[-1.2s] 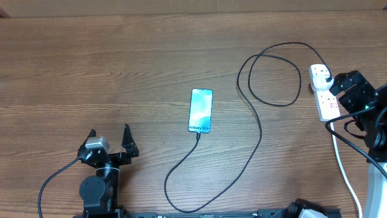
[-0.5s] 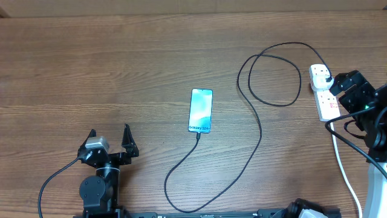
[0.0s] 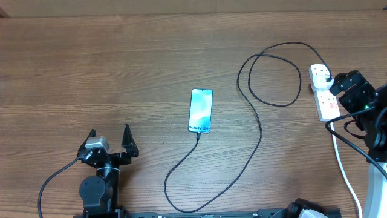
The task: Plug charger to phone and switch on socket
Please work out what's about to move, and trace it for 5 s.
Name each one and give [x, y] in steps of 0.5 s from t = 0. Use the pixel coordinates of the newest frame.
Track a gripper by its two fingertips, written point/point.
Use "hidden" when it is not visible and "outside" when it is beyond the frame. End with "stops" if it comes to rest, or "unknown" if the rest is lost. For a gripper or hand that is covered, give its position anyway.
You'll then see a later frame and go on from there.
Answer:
robot's right gripper: [339, 78]/[363, 104] [339, 78]/[363, 104] [339, 78]/[363, 104] [339, 78]/[363, 104] [337, 62]/[364, 80] [295, 93]/[321, 97] [281, 116]/[304, 119] [280, 120]/[304, 123] stops

